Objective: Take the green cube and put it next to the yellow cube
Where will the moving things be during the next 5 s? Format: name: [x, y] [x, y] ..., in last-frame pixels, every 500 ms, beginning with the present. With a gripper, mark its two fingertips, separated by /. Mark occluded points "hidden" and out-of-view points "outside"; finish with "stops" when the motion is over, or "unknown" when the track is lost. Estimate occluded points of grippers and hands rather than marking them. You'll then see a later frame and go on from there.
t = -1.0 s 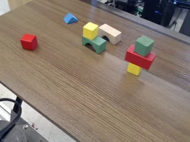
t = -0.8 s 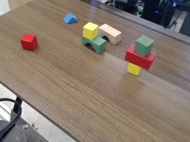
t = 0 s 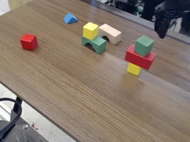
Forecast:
green cube: [144, 46] [144, 46] [144, 46] [144, 46] [144, 46] [142, 47] [142, 32] [140, 17] [130, 21] [119, 25] [108, 28]
black robot gripper: [160, 37]/[187, 34] [153, 33]/[175, 25] [159, 37]/[176, 27] [149, 42]/[165, 33] [142, 47]/[156, 38] [138, 48]/[149, 41] [139, 32]/[148, 26] [137, 17]/[145, 11] [126, 21]/[135, 15] [116, 25]/[124, 19] [105, 28]/[114, 23]

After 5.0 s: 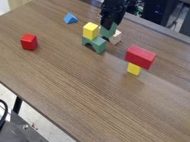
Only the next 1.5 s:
green cube: [108, 28] [105, 30] [103, 33] [100, 35]
black robot gripper: [105, 28]/[114, 23] [102, 30]/[111, 25] [100, 32]/[109, 27] [97, 34]/[106, 30]

